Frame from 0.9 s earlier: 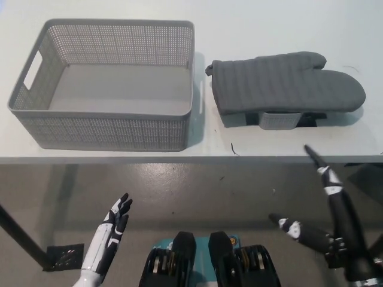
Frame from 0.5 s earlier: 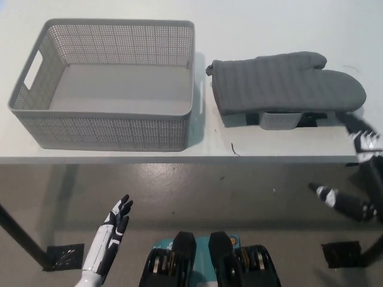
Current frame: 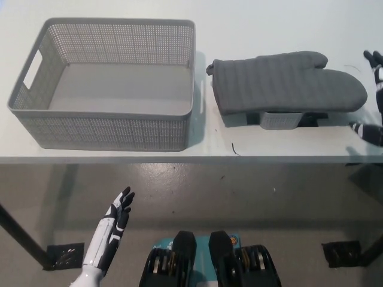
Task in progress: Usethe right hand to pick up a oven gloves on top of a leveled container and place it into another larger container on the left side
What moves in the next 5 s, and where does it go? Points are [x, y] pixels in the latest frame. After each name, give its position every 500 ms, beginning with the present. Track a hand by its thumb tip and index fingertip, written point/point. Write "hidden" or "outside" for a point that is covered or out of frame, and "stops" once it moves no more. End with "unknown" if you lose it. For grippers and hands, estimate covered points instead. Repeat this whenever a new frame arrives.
grey quilted oven mitt: [285, 84] [285, 84] [285, 84] [285, 84] [284, 75] [283, 65] [313, 17] hidden [153, 1] [90, 7] [105, 80]
right robot hand: [351, 125]/[366, 53] [346, 114]/[352, 46] [330, 121]/[336, 58] [322, 120]/[322, 64] [320, 110]/[316, 78] [318, 103]/[313, 82] [334, 54]/[339, 26] outside [178, 15]/[175, 0] [140, 25]/[132, 2] [129, 39]/[135, 0]

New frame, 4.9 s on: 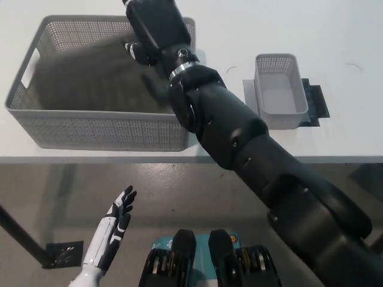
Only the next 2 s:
grey quilted oven mitt: [103, 78] [115, 88] stops
right robot hand: [126, 45]/[123, 0] [142, 17]/[183, 0] [275, 21]/[341, 0] [267, 128]/[318, 84] [261, 213]/[300, 151]

